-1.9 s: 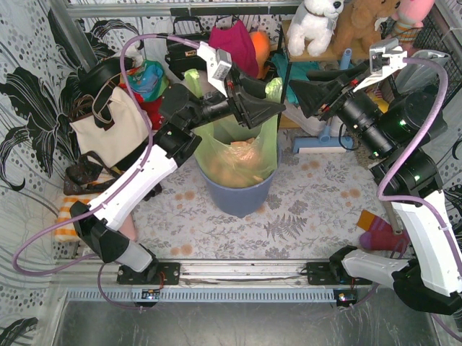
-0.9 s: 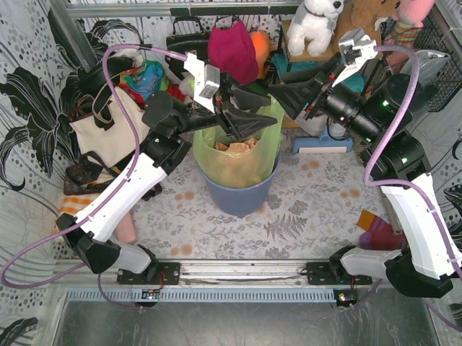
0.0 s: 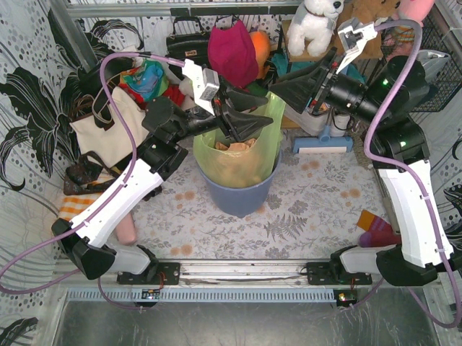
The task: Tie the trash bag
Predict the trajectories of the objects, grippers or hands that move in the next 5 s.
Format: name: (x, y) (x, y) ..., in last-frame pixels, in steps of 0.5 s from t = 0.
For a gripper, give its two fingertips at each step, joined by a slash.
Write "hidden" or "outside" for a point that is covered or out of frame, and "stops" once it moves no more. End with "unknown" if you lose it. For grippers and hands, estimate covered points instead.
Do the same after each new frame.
green plastic trash bag: (236, 140) (237, 139) (236, 140) (236, 138) (235, 137) (235, 137) (235, 137) (236, 138) (233, 147) stops
robot's left gripper: (266, 97)/(272, 116) (266, 97)/(272, 117) (265, 96)/(271, 115) (262, 78)/(272, 99) (272, 79)/(280, 93) (274, 78)/(280, 92) (277, 83)/(279, 88) (279, 89)/(280, 90) (268, 128)/(268, 128) (267, 135)/(267, 135) (271, 131)/(271, 132)
robot's right gripper: (273, 85)/(280, 78) (272, 92)/(281, 81) (275, 91)/(279, 86) (277, 85)/(277, 85) (278, 84)/(278, 84) (278, 83)/(278, 83) (276, 82)/(276, 82) (276, 82)/(277, 80) (261, 76)/(267, 65) (213, 73)/(218, 61) (201, 84)/(203, 76)

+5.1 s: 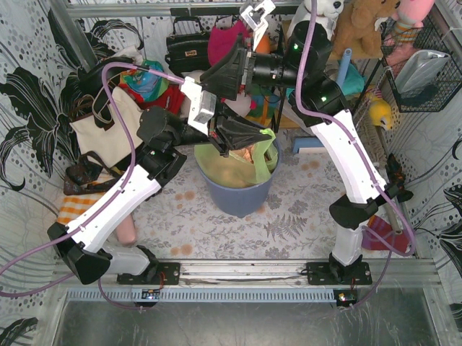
robot's left gripper: (271, 131)/(271, 132) (271, 131)/(271, 132) (270, 131)/(270, 132) (269, 132)/(269, 132) (269, 132)/(269, 133) (269, 132)/(269, 133) (269, 132)/(269, 133) (268, 124)/(268, 125) (256, 114)/(256, 114) (249, 111)/(250, 111) (246, 105)/(246, 105)
robot's right gripper: (200, 85)/(202, 78) (198, 89)/(198, 84) (188, 94)/(189, 90) (190, 100)/(191, 97) (188, 91)/(188, 89) (185, 91)/(185, 89) (184, 89)/(184, 89) (186, 78)/(186, 78) (230, 82)/(230, 82) (259, 109)/(259, 109) (260, 142)/(260, 142)

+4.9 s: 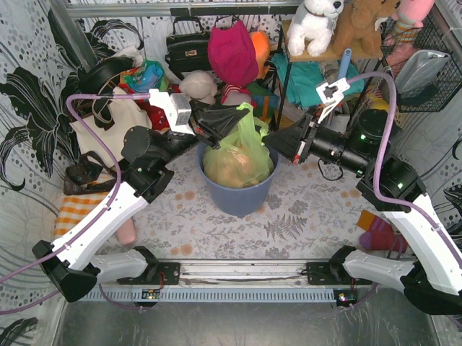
robot's left gripper: (246, 106)/(246, 106) (248, 105)/(248, 105) (249, 106)/(249, 106) (252, 113)/(252, 114) (251, 116)/(251, 116) (222, 107)/(235, 123) (211, 116)/(224, 127) (233, 133)/(239, 141) (233, 146)/(233, 147) (240, 164)/(242, 167) (217, 122)/(228, 133)
robot's right gripper: (263, 138)/(263, 138) (239, 159)/(239, 159) (230, 157)/(230, 157) (233, 145)/(233, 145) (242, 134)/(242, 134) (248, 131)/(248, 131) (249, 132)/(249, 132) (249, 132)/(249, 132) (246, 128)/(246, 128) (247, 127)/(247, 127) (250, 128)/(250, 128)

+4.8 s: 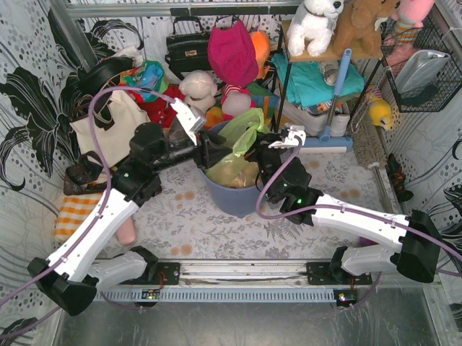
robot's left gripper: (226, 139)/(233, 150) (224, 110)/(237, 122) (239, 120)/(240, 120) (229, 140)/(229, 140) (236, 160)/(236, 160) (235, 167)/(235, 167) (218, 155)/(223, 161) (206, 111)/(219, 118) (225, 114)/(237, 119) (226, 127)/(237, 132) (222, 135)/(232, 139)
robot's right gripper: (249, 128)/(249, 128) (251, 128)/(251, 128) (251, 128)/(251, 128) (245, 125)/(245, 125) (239, 116)/(239, 116) (239, 112)/(239, 112) (231, 123)/(231, 123) (229, 124)/(229, 124) (229, 121)/(229, 121) (225, 121)/(225, 121) (220, 124)/(220, 124)

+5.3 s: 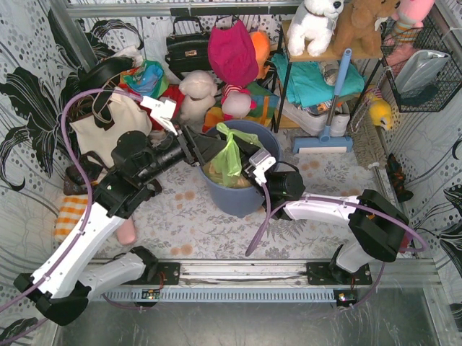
robot's left gripper: (218, 139)/(227, 143) (206, 128)/(218, 133) (214, 122)/(226, 125) (220, 119)/(220, 119) (228, 114)/(228, 114) (233, 119)/(233, 119) (226, 102)/(226, 102) (221, 103)/(221, 103) (220, 104)/(220, 104) (206, 96)/(223, 98) (221, 118)/(234, 117)
robot's right gripper: (218, 126)/(218, 126) (216, 127)/(216, 127) (216, 128)/(216, 128) (215, 129)/(216, 128) (234, 145)/(246, 134) (223, 139)/(224, 138) (231, 150)/(231, 150) (238, 191)/(238, 191) (241, 205)/(241, 205) (243, 185)/(252, 171) (243, 173)/(255, 168)

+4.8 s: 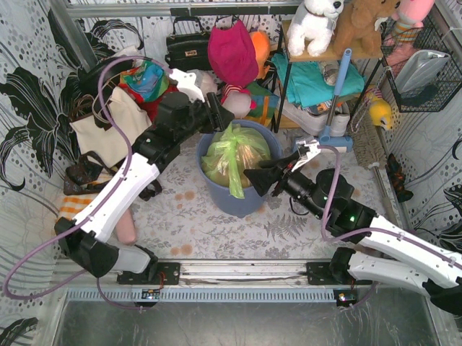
robot's left gripper: (219, 114)/(233, 114) (220, 113)/(233, 111) (221, 109)/(235, 107) (223, 109)/(236, 107) (222, 113)/(236, 111) (220, 119)/(234, 116) (233, 116)/(243, 113) (242, 108)/(248, 107) (246, 104)/(251, 103) (250, 104)/(253, 103) (238, 103)/(242, 102)
robot's right gripper: (245, 171)/(257, 163) (243, 173)/(254, 169) (243, 173)/(254, 168) (243, 172)/(254, 169) (243, 172)/(253, 168) (242, 172)/(253, 168) (242, 172)/(252, 168) (242, 172)/(252, 168) (242, 171)/(253, 168) (248, 162)/(260, 159) (233, 136)/(248, 130)

